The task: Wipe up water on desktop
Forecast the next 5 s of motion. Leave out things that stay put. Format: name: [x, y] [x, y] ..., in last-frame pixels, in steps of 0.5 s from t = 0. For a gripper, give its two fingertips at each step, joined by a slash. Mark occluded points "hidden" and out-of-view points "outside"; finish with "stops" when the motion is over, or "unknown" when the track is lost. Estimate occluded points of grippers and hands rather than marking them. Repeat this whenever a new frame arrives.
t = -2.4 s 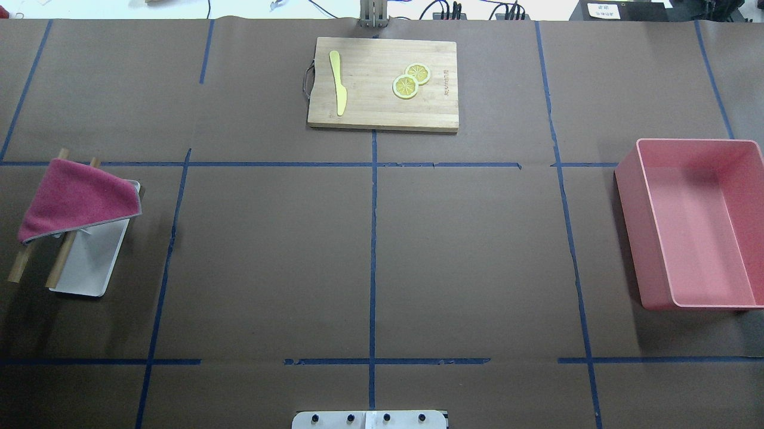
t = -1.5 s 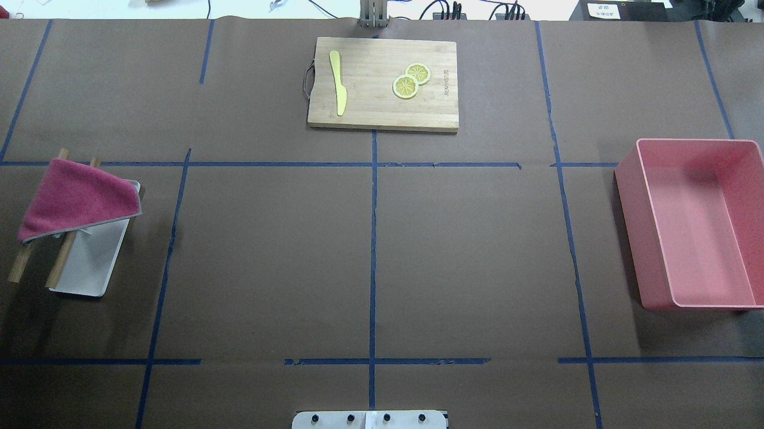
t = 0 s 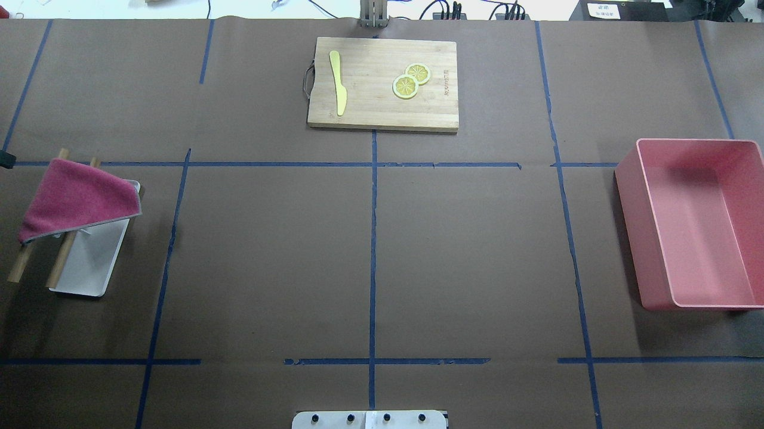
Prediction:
pink cloth: [75, 199] [75, 199] [75, 199] [75, 199] [76, 199] [75, 198] [72, 194] [68, 189] [65, 168] [62, 124] [95, 101]
robot's left gripper: outside/[13, 164] [10, 188]/[44, 186] [19, 192]/[49, 191] [27, 196]/[49, 195] [31, 198]/[49, 197] [37, 198]/[46, 198] [39, 199]/[42, 199] [40, 197]/[41, 197] [17, 171]/[19, 171] [8, 124]/[9, 123] [67, 86]/[69, 85]

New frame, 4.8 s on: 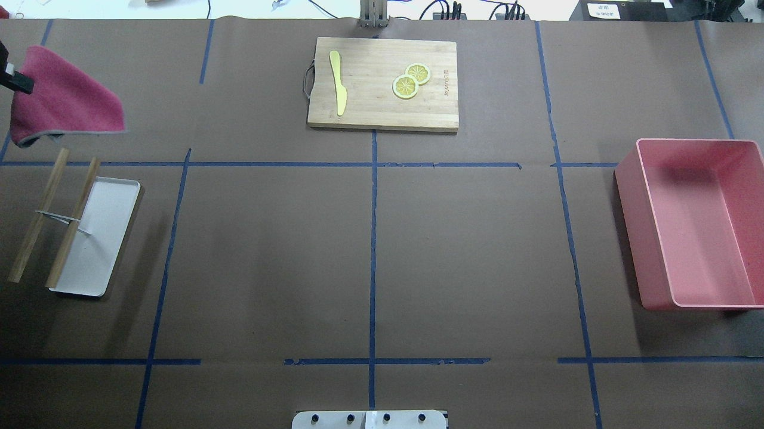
pink cloth: [61, 101] [144, 108] [242, 123] [299, 130] [346, 152] [368, 169] [378, 178] [380, 180] stops
robot's left gripper: [30, 90]/[32, 90] [111, 94]/[113, 94] [224, 111]/[225, 110] [290, 108]/[291, 106] [337, 130]/[339, 129] [361, 148]/[363, 147] [373, 157]/[374, 156] [376, 158]/[377, 157] [377, 160]/[378, 159] [377, 160]/[378, 159] [367, 167]/[387, 150]
robot's right gripper: outside [706, 105]/[746, 101] [549, 103]/[591, 93] [434, 150]/[477, 129] [396, 175]/[438, 147] [384, 194]/[425, 164] [378, 200]/[420, 169] [372, 208]/[413, 176] [374, 205]/[406, 181] [387, 193]/[390, 191] [388, 192]/[389, 191]

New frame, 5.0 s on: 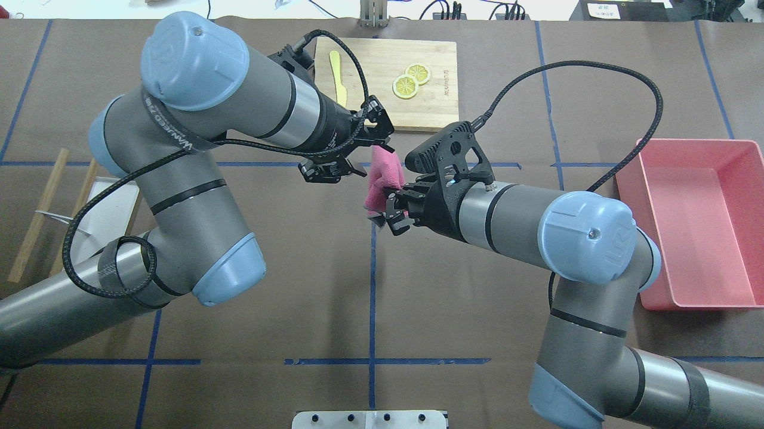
pink cloth: [386, 182] [400, 192] [417, 200] [449, 252] [446, 290] [446, 310] [467, 289] [495, 250] [516, 217] [513, 214] [495, 227]
robot's left gripper: [366, 168]/[387, 149] [345, 164]/[387, 126] [281, 131]/[325, 92] [195, 131]/[246, 100] [96, 119]/[154, 98] [11, 112]/[74, 102] outside/[23, 124] outside/[9, 126] outside/[8, 126] outside outside
robot's right gripper: [388, 192]/[389, 191] [391, 191]/[393, 190] [419, 206]/[420, 205] [453, 256]/[455, 255] [456, 276]/[458, 276] [456, 306]/[458, 306] [484, 268]/[486, 268] [505, 232]/[506, 232] [532, 195]/[534, 196] [546, 181]/[548, 181] [525, 198]/[526, 198]

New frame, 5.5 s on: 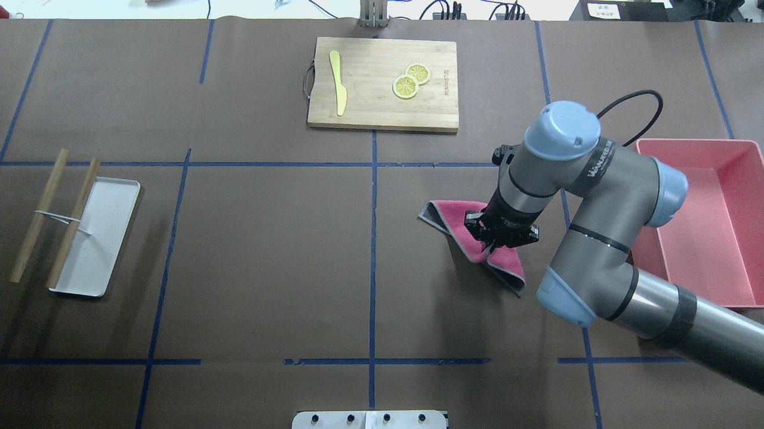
pink cloth: [479, 240] [460, 282] [478, 256] [503, 216] [518, 196] [489, 237] [462, 279] [463, 269] [522, 191] [628, 162] [725, 166]
robot's right gripper: [486, 250]/[488, 250] [469, 310]/[471, 310] [492, 269]/[494, 270] [536, 208]/[537, 209] [540, 203]/[542, 204] [506, 245]/[508, 245] [473, 299]/[475, 299] [483, 263]/[485, 263] [541, 178]/[543, 179] [649, 150]/[651, 151] outside

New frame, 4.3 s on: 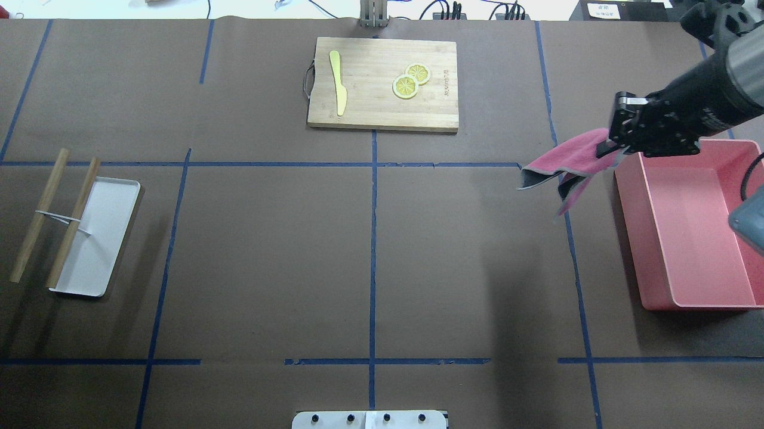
pink cloth: [574, 164] [716, 161] [741, 178] [696, 213] stops
robot's right gripper: [600, 154]/[602, 155] [763, 158]/outside outside outside outside outside outside outside stops

